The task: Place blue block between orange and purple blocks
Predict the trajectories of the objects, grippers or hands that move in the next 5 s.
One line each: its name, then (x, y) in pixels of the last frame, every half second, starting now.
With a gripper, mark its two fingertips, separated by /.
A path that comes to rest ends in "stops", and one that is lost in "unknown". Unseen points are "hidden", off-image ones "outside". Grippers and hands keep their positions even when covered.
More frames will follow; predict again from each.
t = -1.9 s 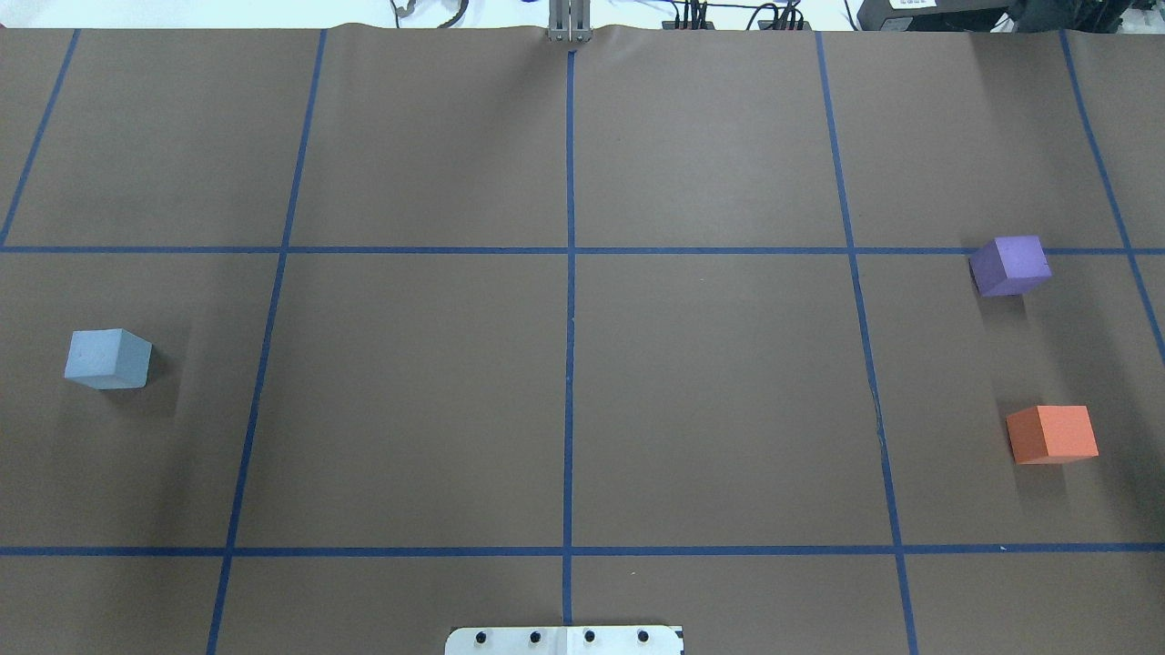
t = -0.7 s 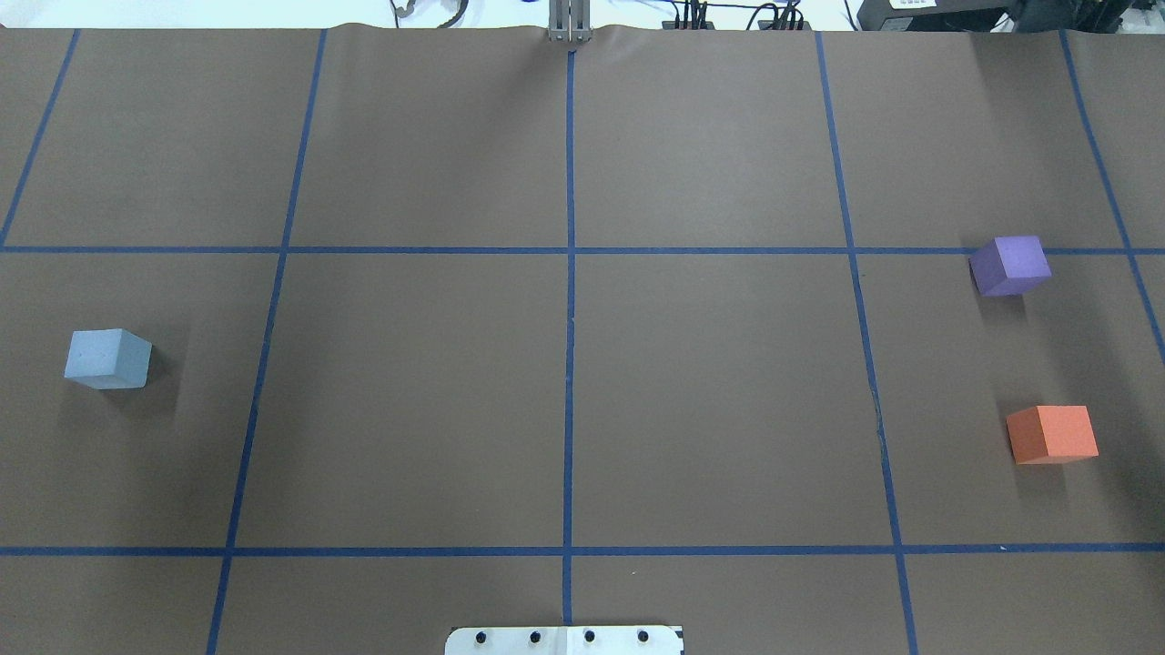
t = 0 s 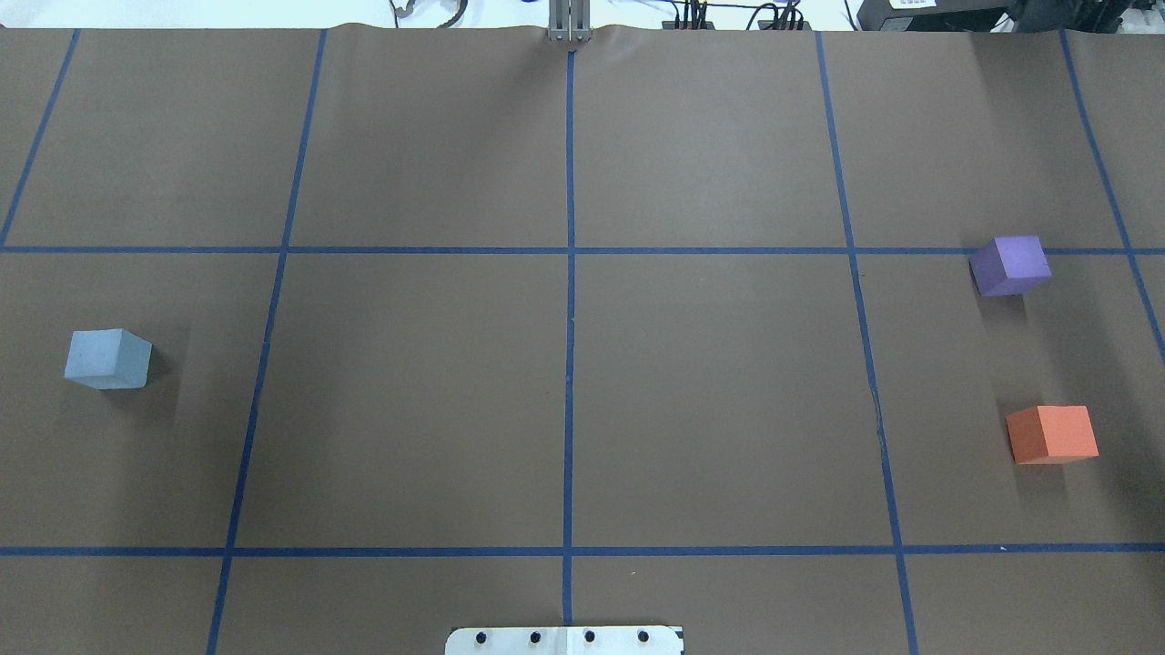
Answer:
light blue block: (107, 358) (107, 358) (107, 358) (107, 358) (107, 358) (109, 355) (140, 330) (258, 284) (370, 277) (463, 293) (556, 310)
robot's left gripper: outside outside/(73, 282) (48, 333)/(120, 327) (60, 354)/(132, 352) (73, 366)/(140, 366) (85, 367)/(133, 366) (106, 347)/(152, 347) (220, 282)/(269, 281) (435, 276)/(482, 272) (506, 298)/(551, 296) (538, 318)/(579, 318)

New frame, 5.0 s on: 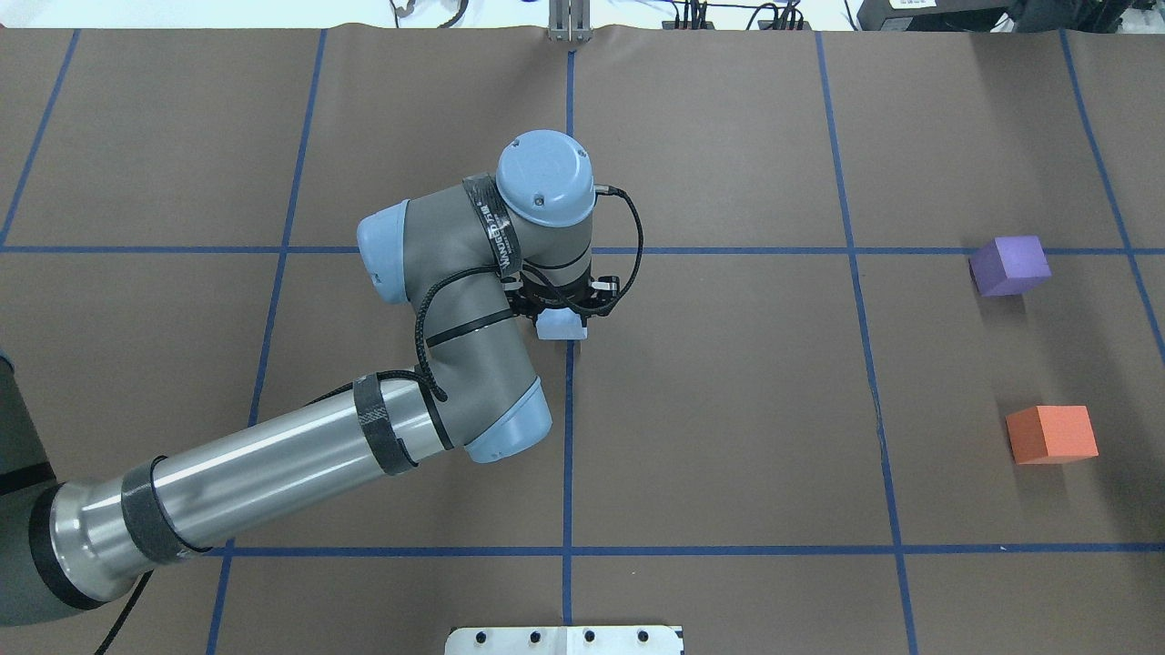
robot's left gripper: (539, 319)/(581, 319) (536, 319)/(604, 321) (528, 270)/(602, 267) (398, 236)/(476, 236) (241, 225)/(320, 231) (66, 196)/(147, 213) (8, 188)/(90, 208) stops
robot's right gripper: outside outside outside (1010, 132)/(1090, 133) (791, 152)/(885, 152) (583, 239)/(666, 237) (523, 294)/(595, 289) (525, 315)/(594, 307) (532, 324)/(598, 316) (532, 325)/(594, 318) (537, 330)/(581, 326)

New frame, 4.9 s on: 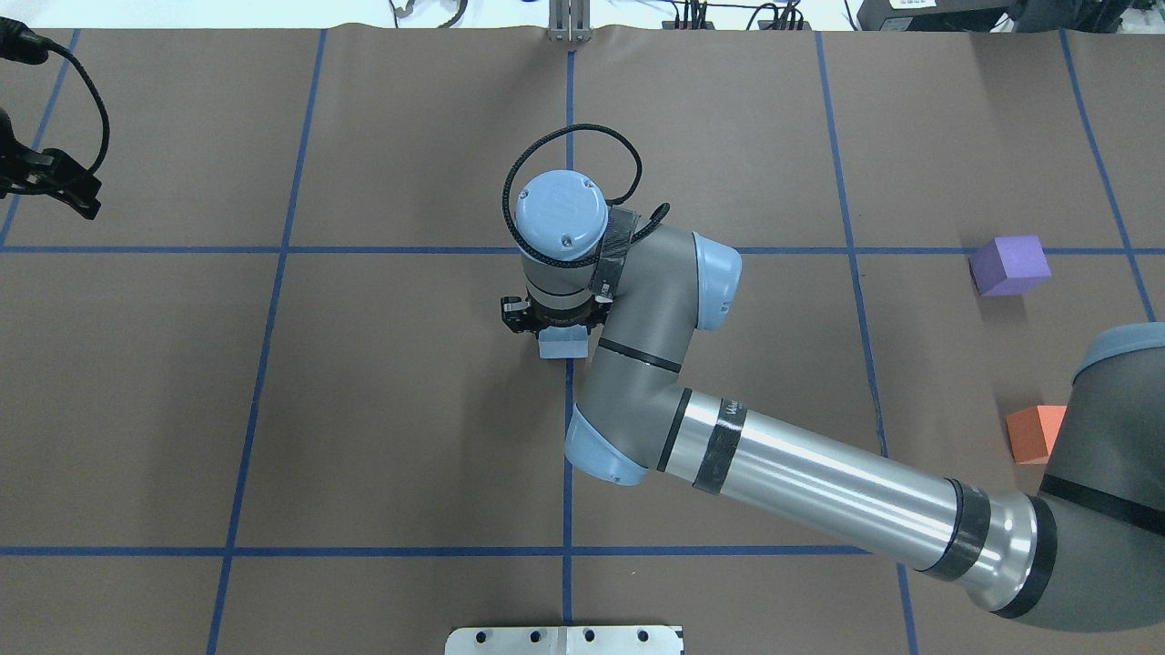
light blue block: (562, 327) (654, 269) (869, 239) (1025, 279) (1042, 305) (1046, 331) (1038, 346) (1034, 351) stops
robot's left gripper: (10, 191)/(91, 212) (11, 190)/(93, 211) (10, 190)/(92, 210) (10, 190)/(92, 210) (12, 190)/(94, 210) (14, 189)/(96, 209) (13, 187)/(96, 207) (13, 187)/(95, 208) (15, 187)/(97, 208) (12, 185)/(94, 206) outside
robot's right gripper: (537, 332)/(580, 328) (613, 276)/(661, 275) (838, 238)/(889, 236) (984, 283)/(1031, 278) (1013, 316)/(1057, 313) (1008, 337)/(1051, 334) (1002, 353)/(1045, 349) (999, 354)/(1042, 350) (991, 347)/(1055, 342) (1045, 282)/(1110, 281) outside

